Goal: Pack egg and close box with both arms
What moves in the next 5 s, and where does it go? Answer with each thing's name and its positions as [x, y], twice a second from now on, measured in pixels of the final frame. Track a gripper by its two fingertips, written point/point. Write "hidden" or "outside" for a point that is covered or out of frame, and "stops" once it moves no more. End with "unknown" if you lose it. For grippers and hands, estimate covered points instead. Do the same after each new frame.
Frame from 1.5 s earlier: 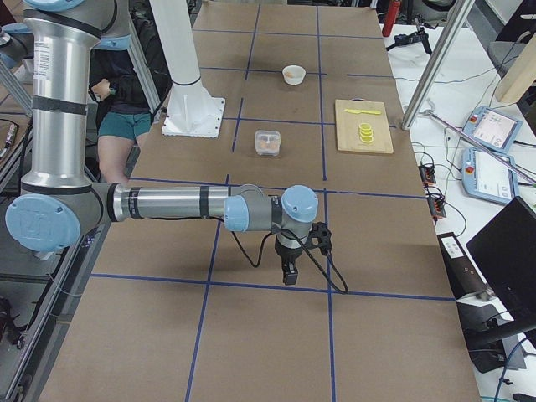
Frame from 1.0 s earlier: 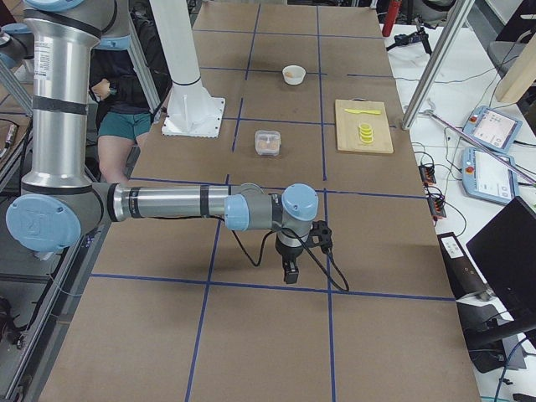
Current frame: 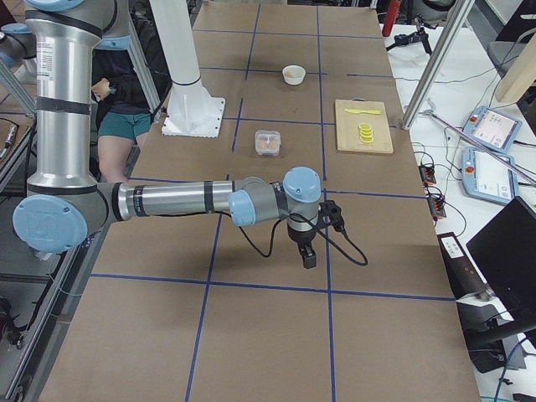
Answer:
robot's left gripper: outside/[302, 2] outside outside outside/[319, 2] [322, 19]/[311, 25] [311, 44]/[298, 50] [302, 60]/[289, 65] [300, 68]/[288, 72] [297, 71]/[285, 75] [297, 72]/[285, 75] [295, 75]/[283, 78]
robot's right gripper: [301, 236]/[312, 261] [313, 226]/[326, 250] [314, 223]/[327, 247] [314, 222]/[327, 246] [314, 223]/[326, 247] [313, 224]/[326, 248] [313, 224]/[325, 249] stops

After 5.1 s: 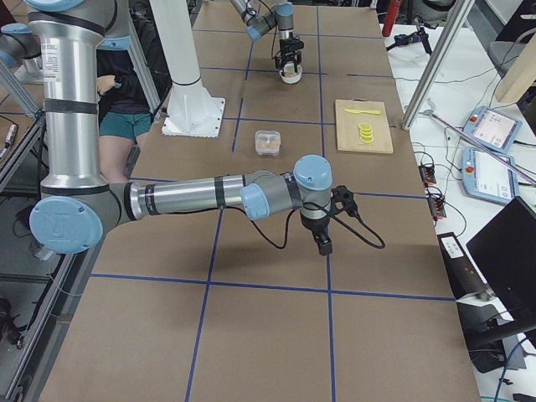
brown egg: [289, 75] [289, 74] [288, 73] [291, 71] [296, 68] [301, 64] [308, 60] [305, 68] [295, 82] [280, 100] [270, 115]
robot's left gripper: [294, 75]/[282, 79] [292, 78]/[281, 81] [292, 78]/[282, 81] [291, 79]/[282, 81] [292, 77]/[285, 79] [306, 66]/[299, 69] [311, 65]/[303, 67] [307, 74]/[299, 75] [300, 89]/[291, 91] [280, 109]/[270, 111] [271, 125]/[261, 127]

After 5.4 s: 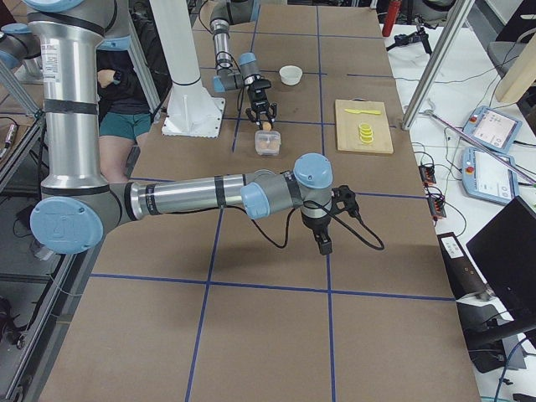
brown egg: [266, 126] [266, 131] [265, 134] [265, 136] stops
robot's left gripper: [271, 131]/[262, 133] [271, 136]/[262, 138] [272, 135]/[259, 138] [274, 132]/[257, 136] [284, 124]/[266, 127] [300, 109]/[284, 113] [316, 77]/[302, 84] [344, 20]/[332, 31] outside/[331, 4] outside outside

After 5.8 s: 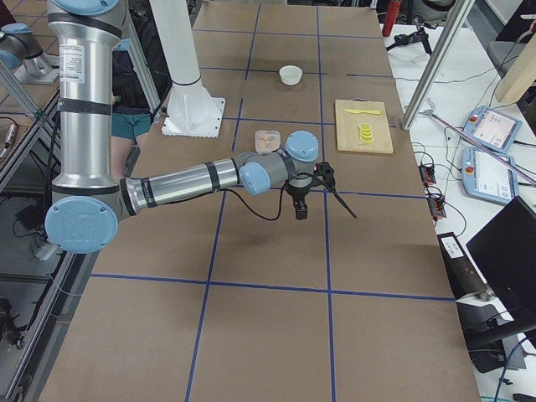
robot's left gripper: outside outside outside outside outside outside outside outside/[296, 2] stops
robot's right gripper: [293, 196]/[299, 218] [270, 170]/[273, 189] [261, 142]/[261, 159] [266, 113]/[267, 132] [274, 118]/[274, 137] [283, 149]/[286, 167] [296, 198]/[304, 220] [287, 250]/[297, 276] [270, 277]/[276, 306] [264, 290]/[266, 321] [261, 296]/[262, 327]

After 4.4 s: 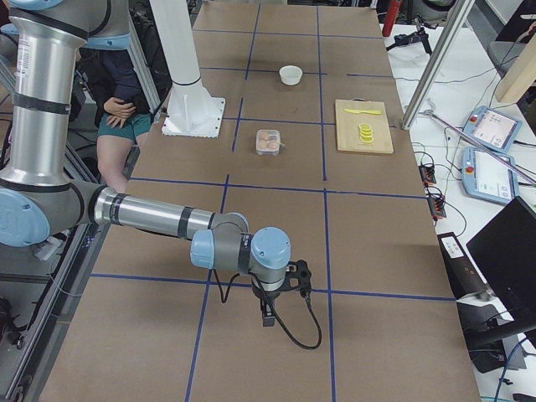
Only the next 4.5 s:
robot's right gripper: [264, 288]/[267, 319] [261, 295]/[262, 327] [265, 293]/[267, 325] [274, 277]/[275, 308] [275, 272]/[277, 302] stops

